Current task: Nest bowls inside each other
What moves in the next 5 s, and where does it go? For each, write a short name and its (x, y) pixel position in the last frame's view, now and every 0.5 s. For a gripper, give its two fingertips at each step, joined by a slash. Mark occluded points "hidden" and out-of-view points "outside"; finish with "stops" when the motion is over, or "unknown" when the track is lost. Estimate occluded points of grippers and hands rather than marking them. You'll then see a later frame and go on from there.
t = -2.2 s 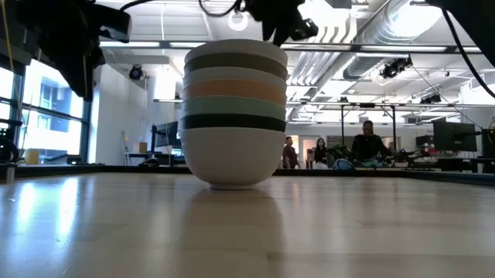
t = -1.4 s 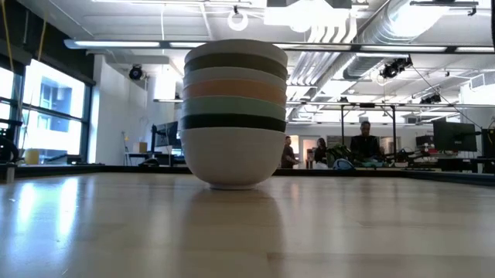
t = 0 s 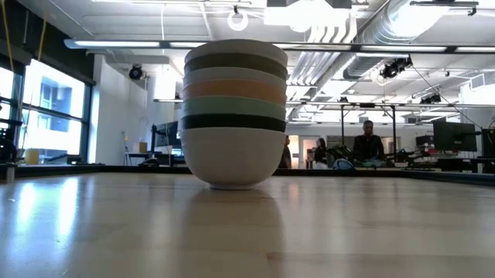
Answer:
robot's left gripper: outside outside outside (141, 27)/(131, 12) (132, 54)/(121, 41) (127, 65)/(115, 52) (127, 64)/(116, 52) (128, 78)/(116, 67) (128, 82)/(115, 72) stops
robot's right gripper: outside outside outside (384, 19)/(377, 29) (383, 50)/(378, 57) (393, 53)/(389, 59) (388, 68)/(385, 73) (382, 78)/(379, 82) (381, 85)/(379, 87) (383, 85)/(380, 87) (395, 87)/(390, 90)

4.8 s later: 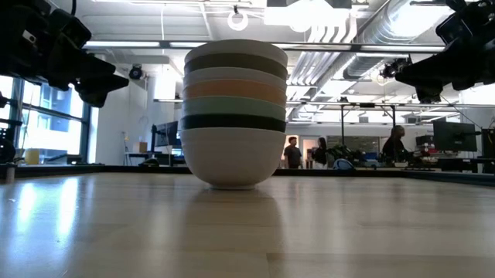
robot's left gripper: (127, 82)/(115, 71) (130, 85)/(121, 74) (133, 85)/(125, 75) (131, 74)/(120, 67) (135, 81)/(129, 73) (133, 77)/(124, 69) stops

